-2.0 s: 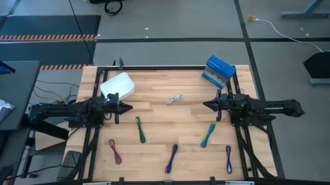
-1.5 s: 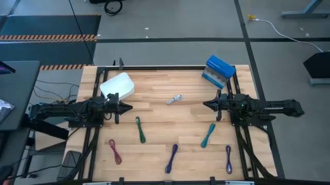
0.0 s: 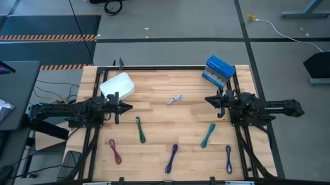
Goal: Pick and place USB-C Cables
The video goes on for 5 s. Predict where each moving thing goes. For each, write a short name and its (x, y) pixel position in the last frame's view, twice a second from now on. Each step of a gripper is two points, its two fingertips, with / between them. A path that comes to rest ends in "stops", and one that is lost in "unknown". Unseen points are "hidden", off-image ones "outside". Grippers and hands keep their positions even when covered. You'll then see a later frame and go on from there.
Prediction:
white coiled cable: (174, 99) (174, 99) (174, 99) (174, 99) hidden (174, 99) hidden hidden hidden (160, 115) (160, 115)
robot's left gripper: (133, 107)/(133, 108) (131, 101)/(131, 102) (130, 92)/(130, 95) (135, 90)/(137, 97) (132, 95)/(134, 101) (132, 95)/(134, 101) (132, 95)/(134, 101) (134, 93)/(135, 99) (138, 99)/(137, 106) (139, 95)/(139, 105) (139, 95)/(139, 105)
robot's right gripper: (205, 98)/(205, 98) (206, 95)/(206, 94) (201, 94)/(202, 89) (177, 101)/(178, 94) (174, 104)/(174, 98) (175, 102)/(176, 96) (174, 98)/(174, 98) (166, 95)/(166, 95) (158, 98)/(158, 98) (157, 101)/(157, 101) (161, 116)/(161, 110)

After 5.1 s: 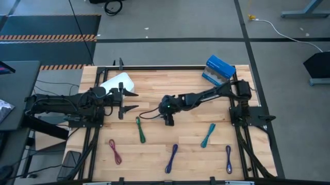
white coiled cable: (160, 115) (159, 111) (157, 107) (153, 105) (149, 104) (150, 103) (151, 102) (152, 101) hidden hidden hidden
robot's left gripper: (139, 96)/(139, 106) (139, 96)/(139, 106) (139, 96)/(139, 106) (142, 98)/(142, 108) (147, 98)/(147, 108) (148, 101)/(147, 106) (147, 100)/(147, 102) (145, 95)/(145, 96) (122, 81)/(123, 82) (117, 82)/(118, 82) (114, 81)/(120, 84)
robot's right gripper: (161, 118)/(161, 111) (163, 117)/(163, 114) (159, 108)/(159, 107) (153, 106)/(153, 105) (152, 104)/(153, 103) (153, 105)/(153, 103) (153, 105)/(153, 103) (158, 107)/(159, 102) (164, 110)/(165, 104) stops

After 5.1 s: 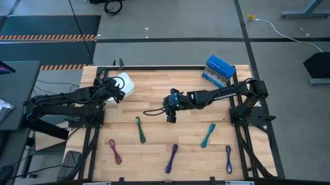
purple coiled cable: (172, 159) (172, 159) (172, 159) (172, 159) (172, 159) (171, 160) (166, 151) (160, 136) (154, 118) (152, 113) (151, 112)
robot's left gripper: (114, 81)/(120, 84) (133, 95)/(135, 101) (135, 113)/(134, 120) (138, 117)/(137, 124) (139, 119)/(138, 125) (139, 121)/(138, 127) (140, 118)/(139, 125) (142, 113)/(143, 120) (144, 112)/(144, 122) (142, 108)/(143, 119) (142, 110)/(143, 118)
robot's right gripper: (162, 111)/(163, 104) (163, 118)/(163, 111) (173, 122)/(173, 116) (176, 136)/(174, 130) (176, 145)/(173, 138) (177, 151)/(174, 145) (174, 147)/(173, 146) (166, 129)/(166, 128) (164, 117)/(164, 116) (160, 115)/(160, 114) (160, 115)/(160, 115)

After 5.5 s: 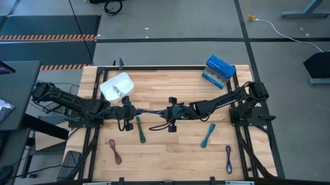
purple coiled cable: (150, 112) (141, 100) (125, 83) (119, 82) hidden hidden (120, 89) stops
green coiled cable: (141, 130) (141, 130) (141, 130) (141, 130) (141, 130) (141, 130) (141, 130) (141, 130) (141, 129) (141, 125) (134, 103)
robot's left gripper: (141, 112)/(141, 113) (133, 103)/(134, 104) (120, 90)/(120, 90) (115, 87)/(115, 88) (114, 91)/(116, 91) (121, 92)/(126, 97) (136, 116)/(134, 122) (143, 123)/(139, 130) (143, 123)/(139, 129) (141, 125)/(141, 126) (135, 101)/(135, 102)
robot's right gripper: (160, 116)/(160, 113) (162, 109)/(163, 105) (164, 109)/(165, 104) (164, 109)/(165, 104) (164, 109)/(165, 104) (164, 109)/(165, 104) (166, 106)/(167, 101) stops

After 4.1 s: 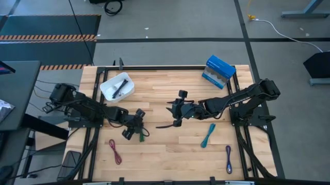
green coiled cable: (141, 129) (141, 124) (133, 98) (122, 90) (118, 87) (119, 89) (121, 92) stops
robot's left gripper: (143, 124)/(139, 129) (141, 123)/(140, 123) (131, 96)/(132, 97) (120, 87)/(120, 87) (117, 86)/(118, 87) (116, 85)/(120, 90) (131, 102)/(131, 108) (125, 127)/(122, 135) (115, 138)/(110, 145) (118, 145)/(113, 151) (117, 147)/(112, 153)

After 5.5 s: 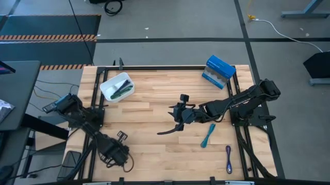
pink coiled cable: hidden hidden hidden hidden hidden (118, 81) (119, 87) stops
robot's left gripper: (118, 147)/(117, 147) (131, 124)/(131, 125) (128, 98)/(128, 98) (120, 84)/(120, 85) (117, 80)/(117, 80) (117, 81)/(117, 82) (117, 82)/(121, 86) (146, 91)/(148, 95) (164, 113)/(163, 118) (165, 137)/(162, 143) (158, 151)/(156, 157)
robot's right gripper: (168, 112)/(169, 107) (170, 117)/(171, 112) (173, 122)/(174, 117) (175, 123)/(175, 118) (175, 123)/(175, 118) (175, 123)/(175, 118) (175, 123)/(175, 118) (182, 124)/(183, 119) (199, 138)/(199, 133) (208, 142)/(206, 136) (210, 138)/(208, 132)

